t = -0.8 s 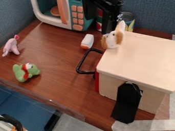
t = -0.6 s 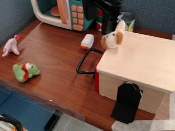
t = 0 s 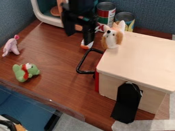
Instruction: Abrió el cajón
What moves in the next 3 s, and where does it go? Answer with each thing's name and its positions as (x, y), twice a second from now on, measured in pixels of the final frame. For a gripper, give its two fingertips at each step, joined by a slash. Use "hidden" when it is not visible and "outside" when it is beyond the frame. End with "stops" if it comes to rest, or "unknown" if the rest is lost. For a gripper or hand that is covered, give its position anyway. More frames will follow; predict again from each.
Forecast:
wooden drawer with red front and black handle: (129, 69) (129, 69) (127, 69) (118, 67) (104, 63) (98, 62) (94, 61)
black robot gripper: (70, 36)/(87, 45) (65, 57)/(83, 62) (69, 65)/(80, 67) (67, 65)/(72, 66) (56, 63)/(59, 64) (49, 62)/(53, 63) (45, 62)/(49, 63)

